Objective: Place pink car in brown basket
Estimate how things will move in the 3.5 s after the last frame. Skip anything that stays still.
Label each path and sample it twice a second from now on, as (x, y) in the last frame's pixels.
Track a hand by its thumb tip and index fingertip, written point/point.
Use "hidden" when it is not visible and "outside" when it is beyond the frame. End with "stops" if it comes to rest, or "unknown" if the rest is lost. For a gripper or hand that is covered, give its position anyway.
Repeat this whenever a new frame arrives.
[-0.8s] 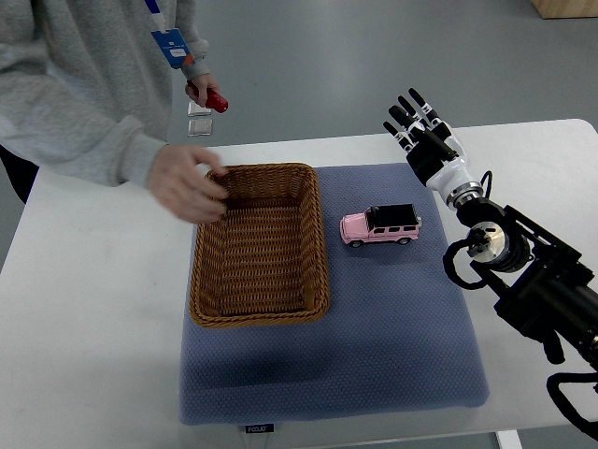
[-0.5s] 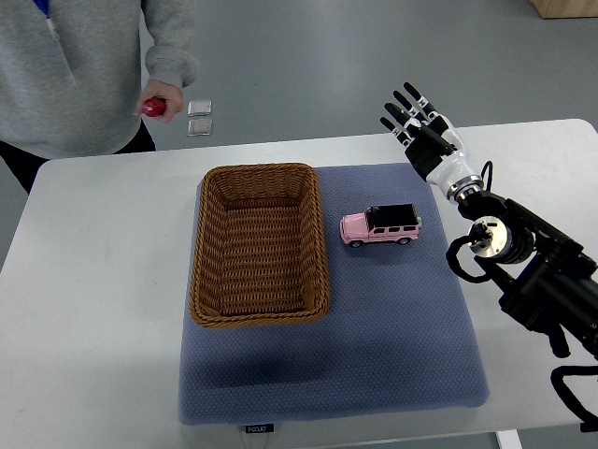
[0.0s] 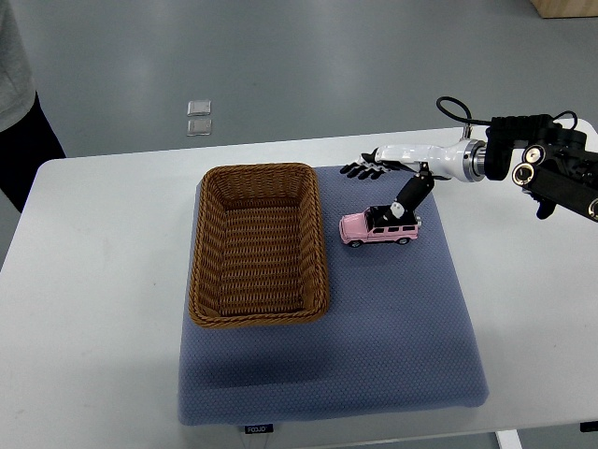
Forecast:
pink toy car: (380, 225) (380, 225) (381, 226) (386, 202) (340, 186) (260, 199) (258, 232) (262, 238)
black and white robot hand: (392, 214)/(345, 171) (395, 240)/(354, 195) (404, 246)/(372, 205) (412, 219)/(391, 181) (369, 202)/(348, 162) (293, 212)/(267, 172) (289, 240)/(257, 203) (282, 175)/(259, 117)

